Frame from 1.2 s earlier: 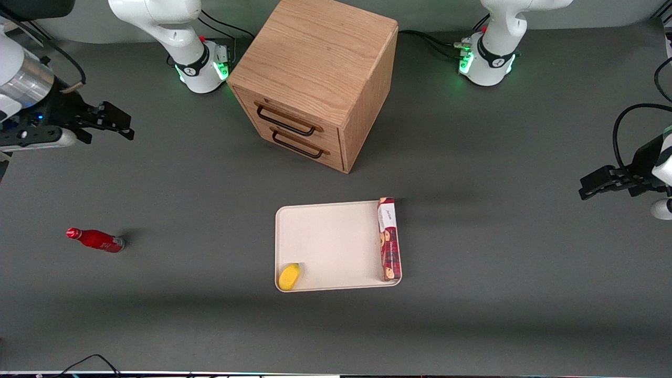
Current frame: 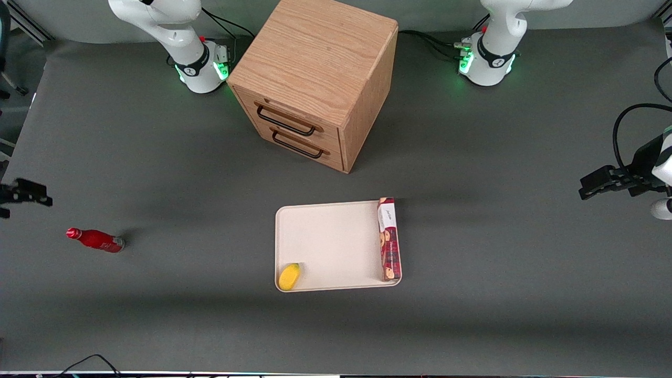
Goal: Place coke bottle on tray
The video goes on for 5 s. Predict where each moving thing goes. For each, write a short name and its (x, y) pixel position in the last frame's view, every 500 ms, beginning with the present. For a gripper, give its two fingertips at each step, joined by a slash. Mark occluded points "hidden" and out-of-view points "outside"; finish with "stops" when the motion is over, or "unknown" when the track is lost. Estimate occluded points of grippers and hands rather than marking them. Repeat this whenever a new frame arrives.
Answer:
red coke bottle: (98, 239) (98, 239) (98, 239) (98, 240) (80, 231) (91, 203) (170, 193) (270, 203) (288, 217) stops
gripper: (11, 212)/(51, 201) (43, 247)/(78, 236) (67, 241)/(97, 232) (78, 237)/(89, 234) (58, 233)/(70, 230) (33, 191)/(48, 186) (164, 171)/(178, 171) (254, 194)/(266, 197) (278, 210)/(288, 214) (273, 211)/(292, 219) (224, 192)/(261, 202)

